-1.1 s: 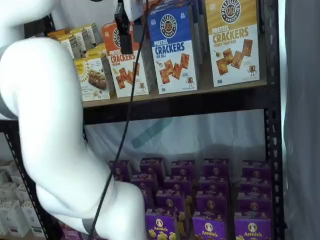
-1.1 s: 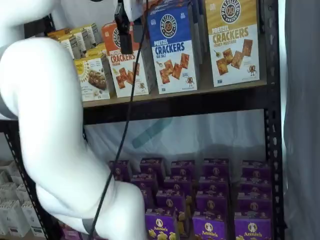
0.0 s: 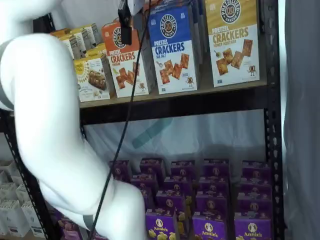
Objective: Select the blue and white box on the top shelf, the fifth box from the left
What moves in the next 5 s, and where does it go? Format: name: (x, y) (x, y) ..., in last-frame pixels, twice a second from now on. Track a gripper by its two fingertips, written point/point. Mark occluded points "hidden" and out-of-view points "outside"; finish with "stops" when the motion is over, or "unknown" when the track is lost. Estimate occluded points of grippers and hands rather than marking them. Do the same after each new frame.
robot gripper: (126, 44)/(138, 29) (126, 34)/(137, 19) (136, 25)/(146, 11) (145, 23)/(154, 10) (152, 24)/(161, 12) (155, 27)/(164, 15) (157, 30)/(166, 18) (159, 33)/(167, 21) stops

